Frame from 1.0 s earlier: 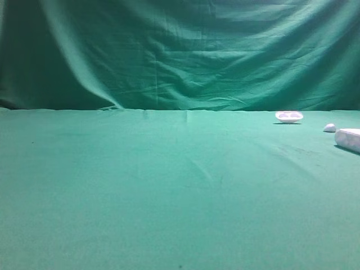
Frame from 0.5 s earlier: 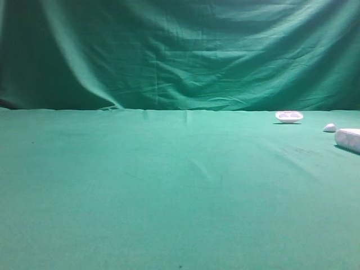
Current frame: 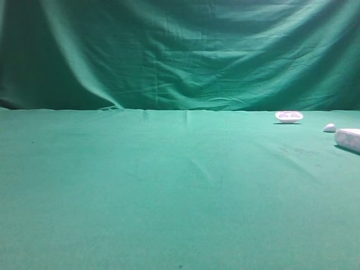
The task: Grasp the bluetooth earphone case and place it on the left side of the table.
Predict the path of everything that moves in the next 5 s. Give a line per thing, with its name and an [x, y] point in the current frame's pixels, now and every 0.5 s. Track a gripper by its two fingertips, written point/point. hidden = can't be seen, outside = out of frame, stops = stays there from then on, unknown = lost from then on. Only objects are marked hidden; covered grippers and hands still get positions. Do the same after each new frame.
white earphone case: [350, 140] [350, 140] [350, 140] [350, 140] [348, 128] [346, 116] [344, 103] [141, 76] [36, 117] [18, 135] [15, 138]
black robot gripper: outside outside outside outside outside outside [323, 110]/[359, 107] [121, 83]/[158, 84] [17, 124]/[57, 125] [21, 87]/[52, 89] [48, 16]/[66, 20]

